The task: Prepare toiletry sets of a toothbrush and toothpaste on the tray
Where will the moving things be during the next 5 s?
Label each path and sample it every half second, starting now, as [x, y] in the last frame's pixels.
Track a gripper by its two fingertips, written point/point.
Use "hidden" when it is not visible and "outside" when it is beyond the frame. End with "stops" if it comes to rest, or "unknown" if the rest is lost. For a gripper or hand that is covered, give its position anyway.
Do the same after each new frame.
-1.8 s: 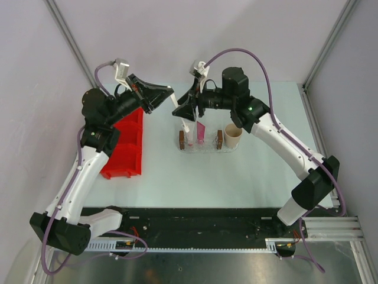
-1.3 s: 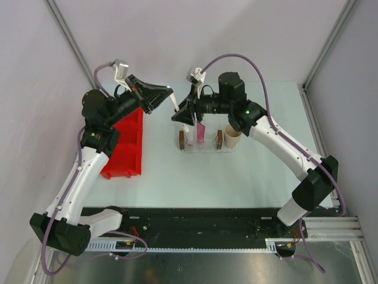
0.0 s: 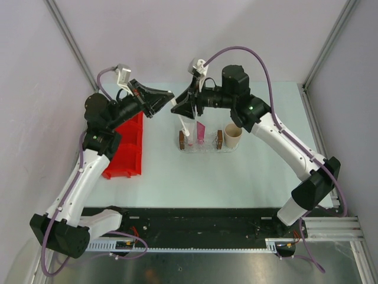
white toothbrush: [178, 114] [179, 113] [183, 112] [185, 111] [187, 109] [178, 114] [174, 114] [174, 117] [175, 117] [175, 116] [175, 113]
robot's left gripper: [173, 93]/[173, 93] [174, 94]/[174, 95] [161, 86]/[172, 96] [132, 66]/[148, 77] [138, 73]/[153, 82] [158, 81]/[172, 93] [166, 94]/[180, 105] [171, 99]/[184, 109] [175, 99]/[186, 111] [181, 108]/[189, 117] [187, 114]/[187, 114]
robot's right gripper: [171, 110]/[174, 102] [171, 110]/[171, 110] [180, 107]/[180, 106] [205, 90]/[205, 89] [186, 105]/[186, 105] [169, 118]/[168, 117] [165, 116]/[164, 116] [165, 119]/[164, 119] stops

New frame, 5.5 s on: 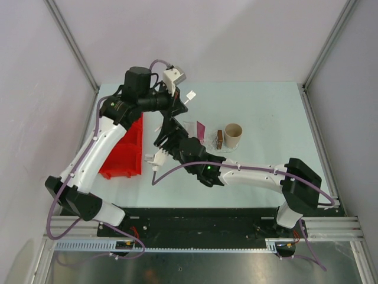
white toothbrush: [175, 111] [171, 96] [167, 77] [175, 79] [185, 88] [191, 95] [192, 97] [193, 99] [193, 100] [192, 100] [195, 99]
robot's left gripper: [187, 108]/[187, 108] [181, 98]/[181, 98] [177, 70]/[177, 70] [187, 73]/[187, 73] [201, 85]/[201, 85] [207, 90]/[207, 90] [206, 93]/[206, 93] [207, 95]/[207, 95] [207, 95]/[207, 95] [205, 95]/[207, 99] [198, 91]/[208, 105]
robot's right gripper: [170, 117]/[166, 113] [176, 118]/[167, 110] [203, 104]/[202, 90] [246, 72]/[261, 59] [222, 95]/[226, 86] [205, 93]/[209, 83] [199, 91]/[203, 82] [198, 89]/[200, 83] [198, 88]/[198, 86] [196, 89]/[197, 87] [198, 87]/[200, 85]

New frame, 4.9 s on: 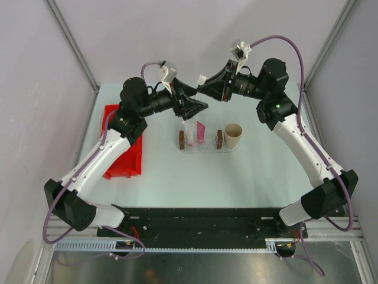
white toothbrush: [193, 99] [204, 98] [213, 106] [222, 115] [218, 116] [214, 118] [213, 117] [212, 120] [211, 123] [211, 124] [210, 126]
robot's left gripper: [200, 92]/[208, 104] [183, 90]/[194, 106] [157, 95]/[171, 107] [153, 100]/[167, 110] [148, 106]/[163, 114] [142, 104]/[158, 112] [141, 104]/[158, 112] stops
robot's right gripper: [198, 87]/[199, 85] [206, 87]/[208, 85] [222, 90]/[224, 88] [223, 106]/[224, 104] [217, 109]/[219, 107] [213, 109]/[215, 107] [212, 110]/[213, 108] [211, 113]/[213, 111] [209, 116]/[211, 114] stops

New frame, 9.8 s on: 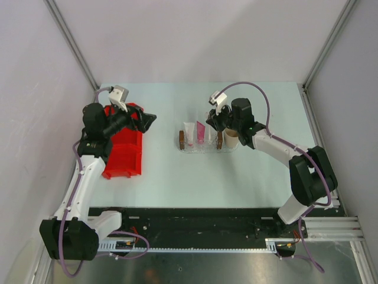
robot's right gripper: [207, 121]/[208, 119] [207, 121]/[209, 119] [207, 121]/[209, 119] [207, 121]/[209, 119] [207, 122]/[209, 120] [207, 121]/[209, 120] [207, 122]/[209, 119] [207, 123]/[211, 119] [207, 124]/[211, 119] [212, 118]/[217, 114] [234, 105]/[250, 97]

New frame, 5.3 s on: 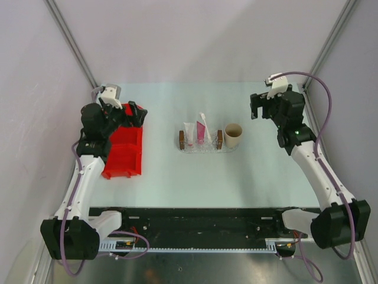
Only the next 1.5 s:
robot's left gripper: [127, 107]/[146, 110] [113, 104]/[134, 106] [111, 108]/[133, 110] [114, 109]/[135, 111]
robot's right gripper: [252, 104]/[274, 98] [268, 103]/[293, 102] [268, 108]/[293, 106] [270, 108]/[294, 106]

